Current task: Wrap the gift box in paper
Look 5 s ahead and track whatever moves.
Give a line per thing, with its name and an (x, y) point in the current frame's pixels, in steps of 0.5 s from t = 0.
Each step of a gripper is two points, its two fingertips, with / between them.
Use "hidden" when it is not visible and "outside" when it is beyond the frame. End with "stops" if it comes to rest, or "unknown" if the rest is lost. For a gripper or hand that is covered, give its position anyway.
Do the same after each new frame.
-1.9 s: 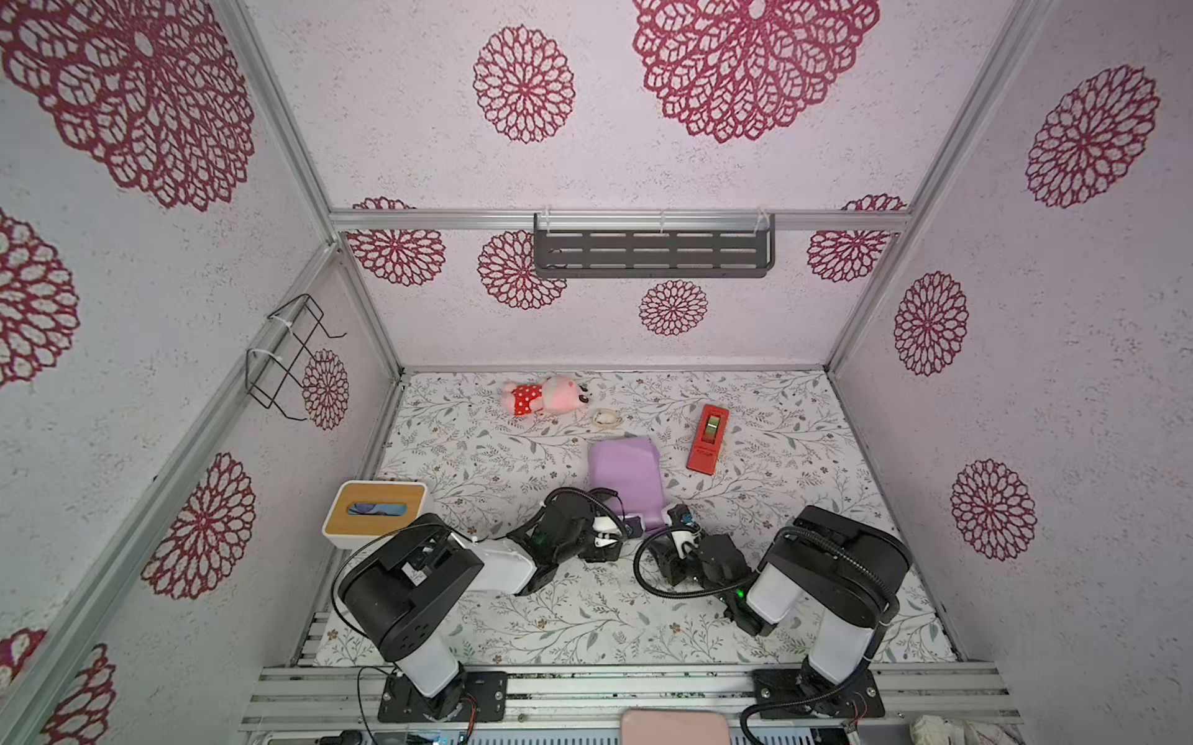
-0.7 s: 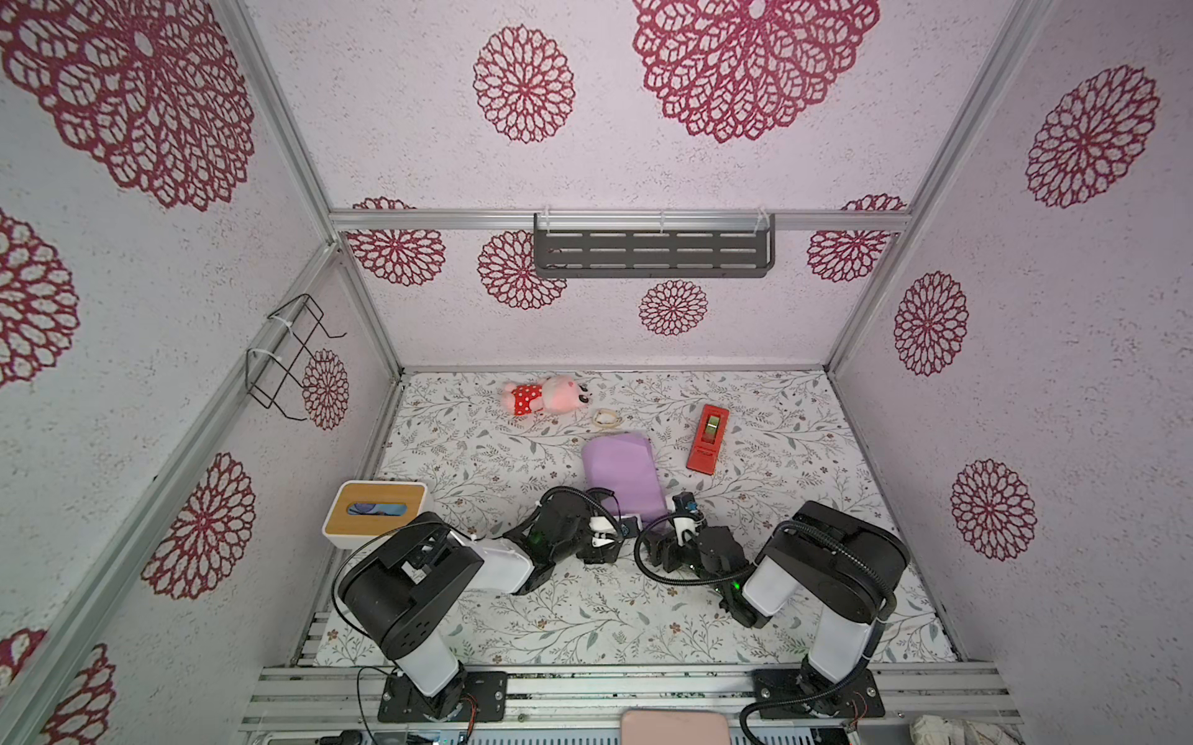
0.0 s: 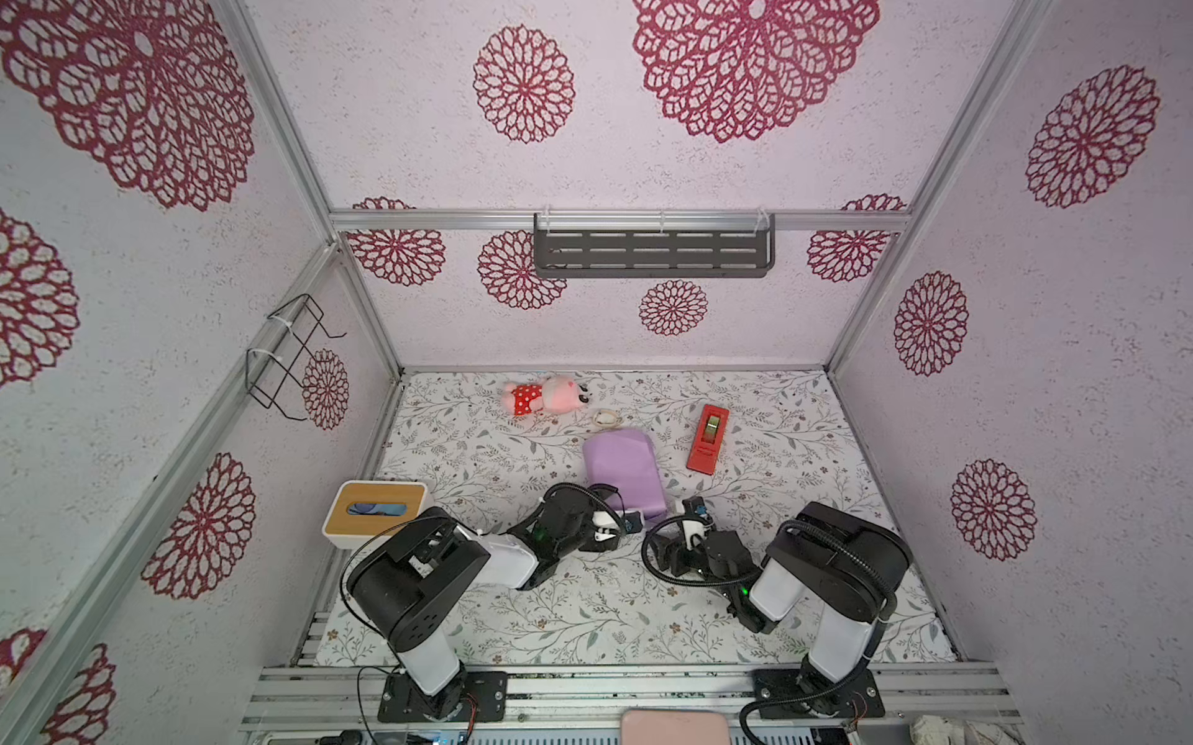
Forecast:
robot's right gripper: (648, 534)/(677, 521) (659, 516)/(690, 503) (701, 445)/(733, 448) (714, 424)/(731, 437) (710, 434)/(722, 446) (706, 433)/(715, 444) (704, 435)/(709, 442) (706, 437)/(708, 440) (706, 437)/(707, 438) (707, 425)/(707, 427) (698, 444)/(698, 446)

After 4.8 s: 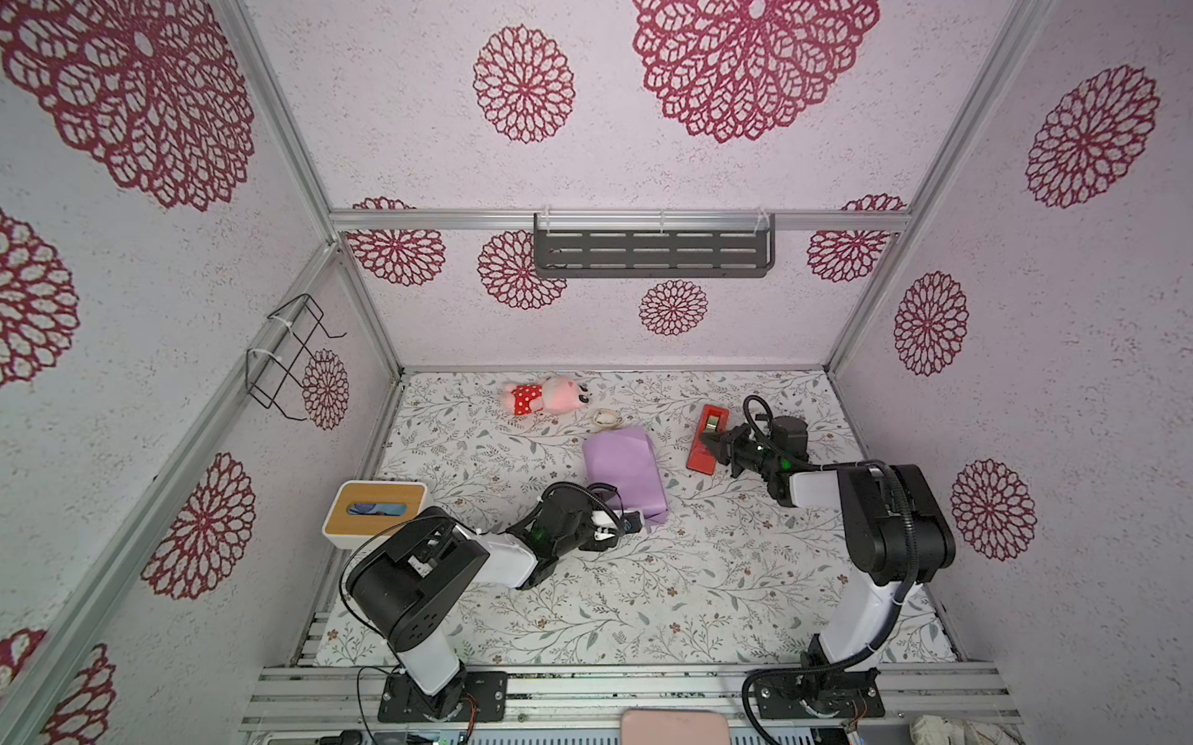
robot's right gripper: (701, 434)/(701, 436) (696, 455)/(696, 457) (698, 463)/(699, 465) (704, 475)/(705, 477) (692, 485)/(693, 486) (640, 544)/(641, 544) (627, 536)/(628, 536) stops

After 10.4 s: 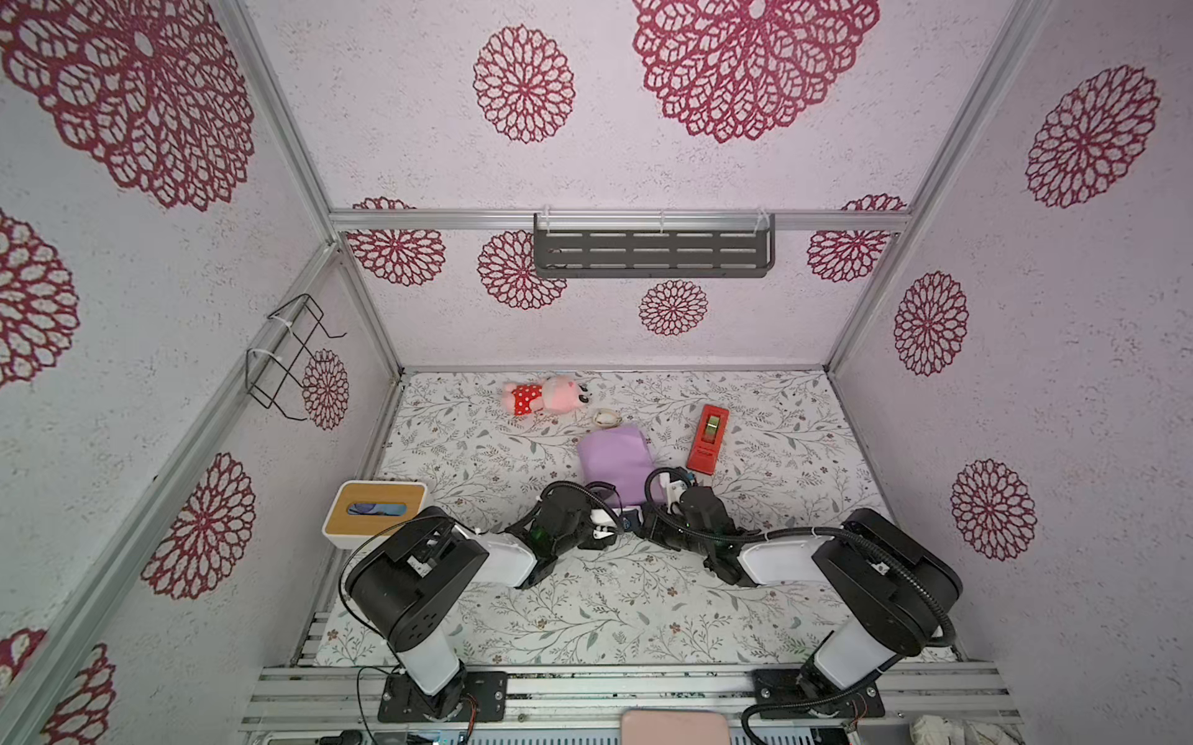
robot's right gripper: (622, 513)/(638, 520) (639, 518)/(659, 525) (628, 524)/(634, 525) (640, 522)/(645, 523) (647, 528)/(653, 529) (655, 525)/(661, 526) (659, 529)/(665, 529) stops

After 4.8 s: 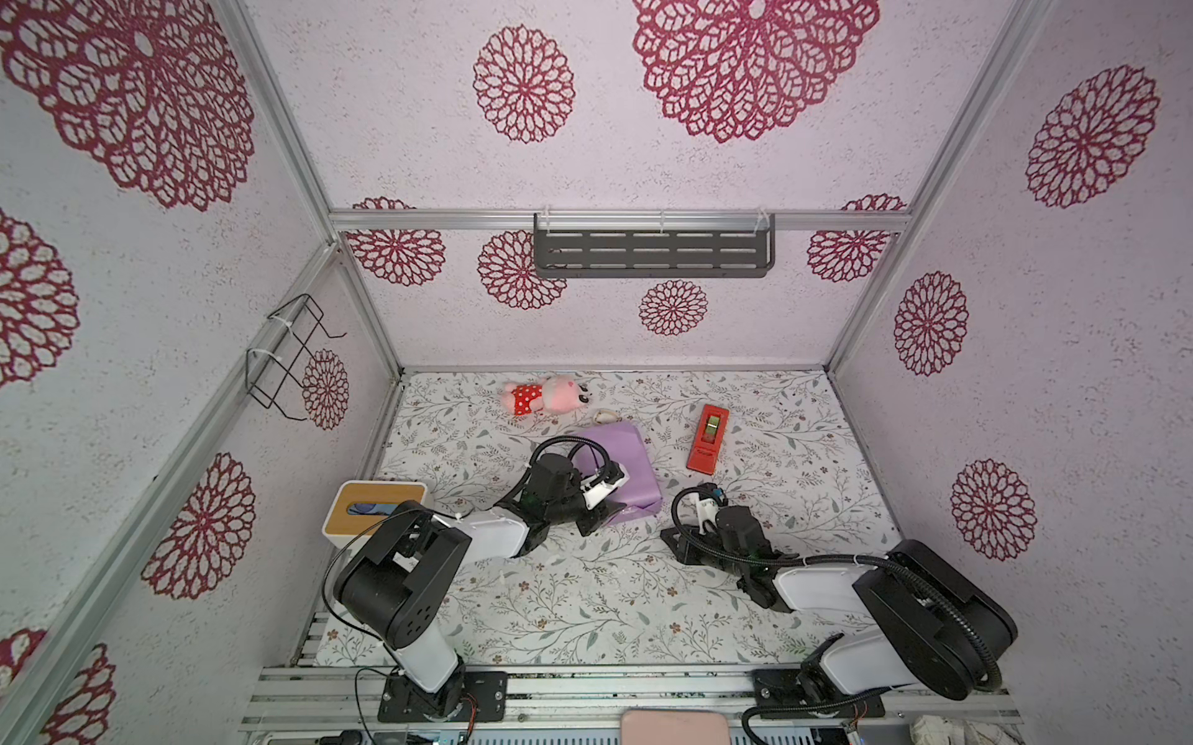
gift box wrapped in purple paper: (617, 473) (617, 473) (617, 475) (620, 488) (623, 514) (624, 505) (625, 497) (626, 491) (626, 495) (620, 503) (618, 513)
robot's left gripper: (615, 490)/(624, 507) (596, 461)/(621, 488) (574, 477)/(608, 469) (593, 512)/(616, 501) (580, 527)/(612, 512) (594, 522)/(622, 507) (595, 513)/(625, 497) (595, 494)/(626, 480) (593, 487)/(625, 474) (587, 501)/(619, 493) (586, 514)/(614, 511)
robot's right gripper: (662, 533)/(667, 534) (664, 517)/(676, 518) (642, 465)/(664, 475) (639, 502)/(655, 510) (643, 507)/(669, 519) (635, 502)/(656, 513) (635, 485)/(654, 494) (637, 467)/(656, 474) (637, 491)/(657, 495) (634, 496)/(653, 499) (635, 507)/(653, 507)

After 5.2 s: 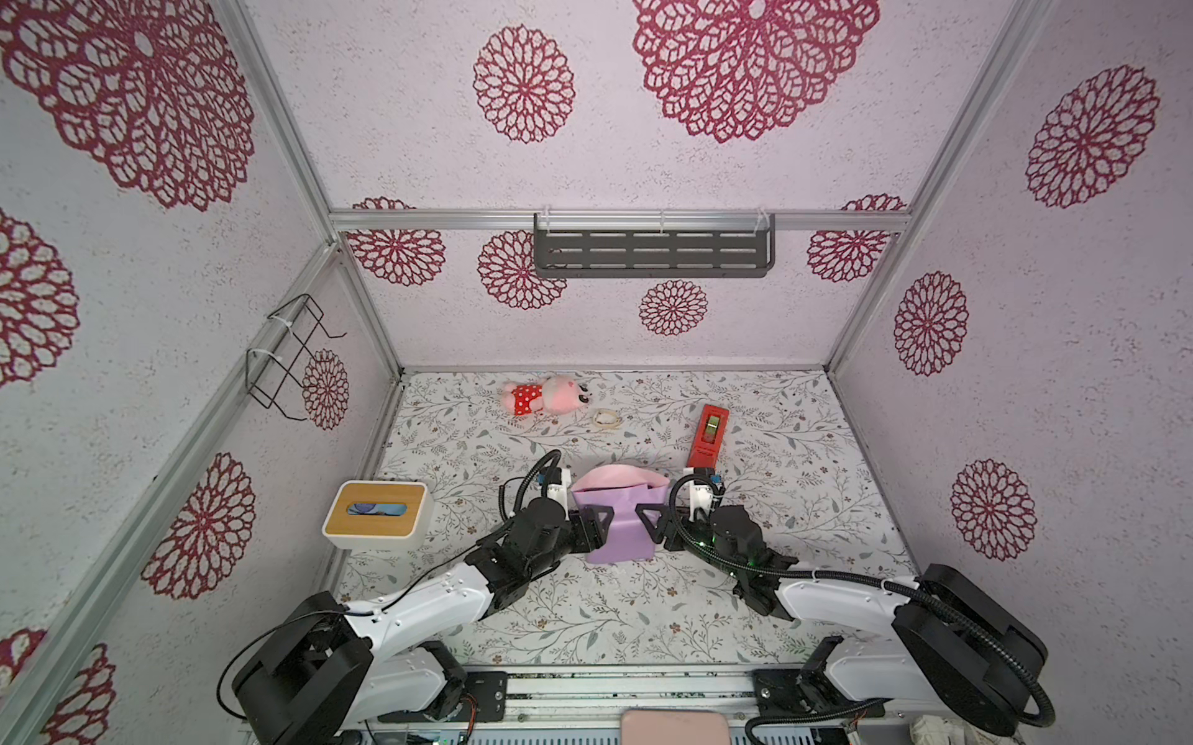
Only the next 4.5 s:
robot's left gripper: (587, 515)/(613, 512) (573, 511)/(604, 506) (573, 505)/(604, 501) (567, 497)/(596, 494) (571, 488)/(591, 486) (577, 486)/(588, 485) stops
robot's right gripper: (636, 509)/(653, 509) (636, 510)/(653, 511) (635, 501)/(664, 498) (638, 495)/(657, 492) (643, 487)/(659, 485) (641, 488)/(648, 487) stops

